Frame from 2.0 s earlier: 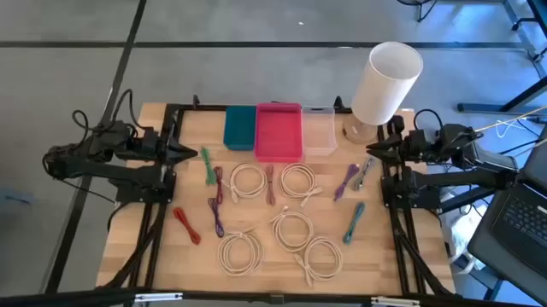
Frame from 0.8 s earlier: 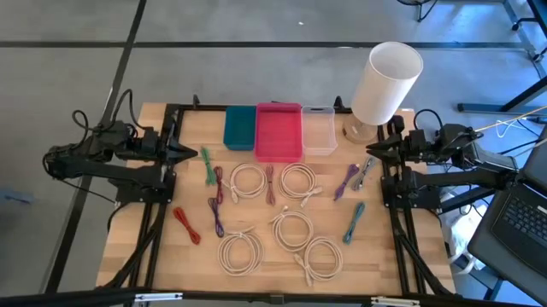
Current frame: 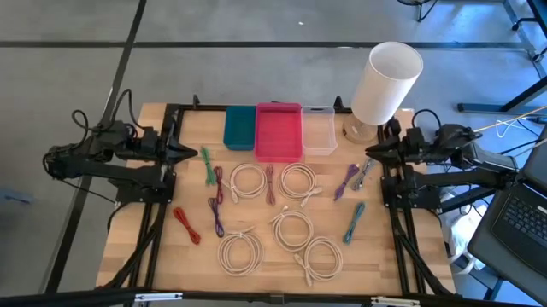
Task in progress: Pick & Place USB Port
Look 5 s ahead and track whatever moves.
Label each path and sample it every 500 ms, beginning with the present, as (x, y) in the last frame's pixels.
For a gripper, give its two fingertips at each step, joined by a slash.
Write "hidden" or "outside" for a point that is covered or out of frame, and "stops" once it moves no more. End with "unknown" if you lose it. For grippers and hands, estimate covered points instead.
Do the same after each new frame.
coiled white USB cable: (298, 182) (298, 182) (298, 182) (298, 182) (298, 182) (298, 182) (296, 164) (294, 142) (291, 119) (277, 115) (278, 122)
robot's left gripper: (199, 153)/(199, 153) (204, 147)/(204, 147) (213, 152)/(213, 152) (212, 143)/(212, 143) (212, 146)/(212, 146) (210, 150)/(210, 150) stops
robot's right gripper: (365, 154)/(364, 151) (339, 165)/(338, 161) (347, 186)/(347, 184) (340, 195)/(342, 193) (310, 198)/(311, 194) (295, 200)/(295, 188) (295, 200)/(296, 191) (303, 193)/(304, 191) (287, 137)/(288, 136) (274, 127)/(275, 125) (272, 133)/(273, 132)

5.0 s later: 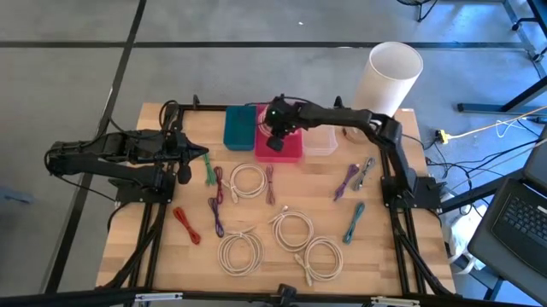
coiled white USB cable: (247, 181) (247, 181) (247, 181) (247, 181) (247, 181) (247, 181) (247, 181) (248, 180) (257, 166) (276, 130) (283, 121)
robot's right gripper: (272, 133)/(273, 132) (273, 139)/(276, 133) (270, 147)/(272, 138) (262, 189)/(260, 180) (255, 201)/(253, 193) (256, 202)/(255, 193) (243, 197)/(242, 188) (252, 197)/(251, 189) (251, 195)/(251, 194) (269, 153)/(269, 152) (286, 128)/(286, 127)

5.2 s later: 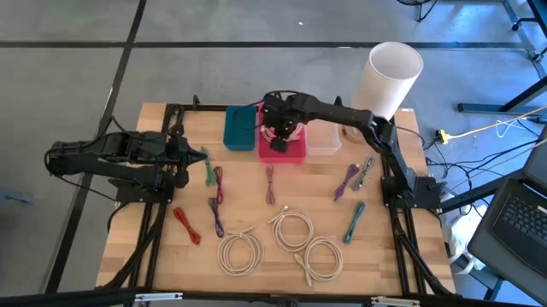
robot's right gripper: (279, 134)/(279, 133) (279, 140)/(279, 139) (273, 140)/(276, 132) (291, 175)/(292, 166) (300, 226)/(302, 217) (297, 224)/(300, 216) (298, 220)/(301, 213) (299, 214)/(302, 208) (298, 215)/(301, 208) (304, 212)/(307, 205) (303, 212)/(303, 211)

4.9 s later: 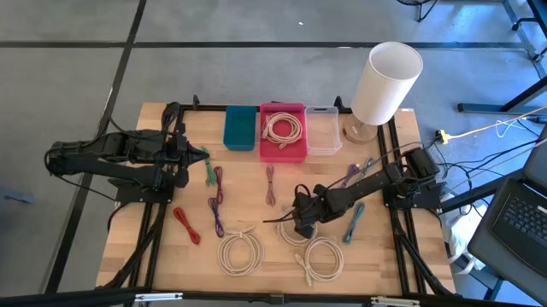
coiled white USB cable: (297, 226) (291, 197) (283, 134) (279, 124) (281, 128) stops
robot's right gripper: (304, 212)/(305, 210) (287, 176)/(287, 175) (289, 110)/(289, 109) (288, 111)/(289, 110) (292, 119)/(292, 118) (290, 117)/(295, 111) (286, 129)/(290, 120) (299, 214)/(302, 204) (309, 248)/(313, 239) (323, 246)/(326, 237) (327, 247)/(330, 239)

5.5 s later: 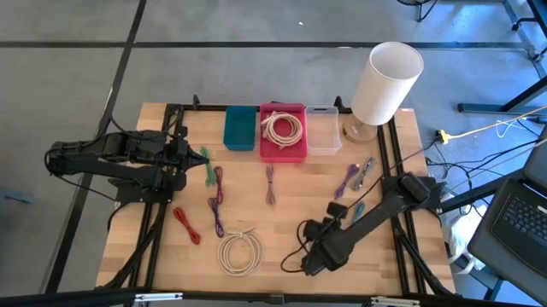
coiled white USB cable: hidden (295, 154) (282, 131) (282, 123) (280, 121) (278, 122) (280, 124) stops
robot's left gripper: (209, 161)/(209, 161) (210, 161)/(210, 161) (210, 161)/(210, 161) (210, 161)/(210, 161) (210, 161)/(210, 161) (210, 161)/(210, 161) (210, 161)/(210, 161) (210, 161)/(210, 161) (210, 161)/(210, 161) (221, 179)/(221, 179) (229, 225)/(229, 225)
robot's right gripper: (325, 221)/(325, 220) (299, 133)/(300, 131) (288, 115)/(289, 114) (291, 108)/(292, 107) (290, 105)/(291, 103) (286, 108)/(287, 106) (285, 113)/(288, 108) (286, 116)/(292, 106) (295, 186)/(297, 173) (300, 201)/(304, 187) (303, 198)/(307, 184)

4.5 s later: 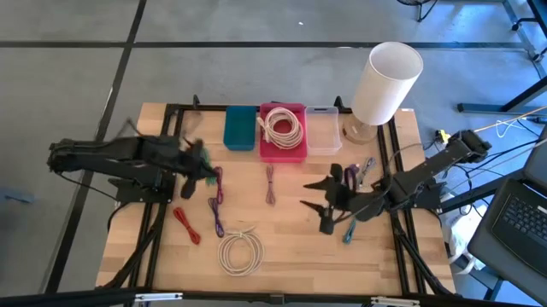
coiled white USB cable: (240, 253) (240, 253) (240, 253) (240, 253) (240, 254) (247, 239) (258, 215) (270, 147) (276, 120) (280, 125) (280, 127)
robot's left gripper: (221, 179)/(221, 179) (229, 225)/(229, 225) (229, 240)/(229, 242) (235, 226)/(234, 234) (236, 226)/(236, 234) (241, 236)/(241, 239) (256, 209)/(256, 211) (260, 108)/(261, 110) (273, 106)/(273, 108) (273, 115)/(274, 116) (277, 103)/(279, 113)

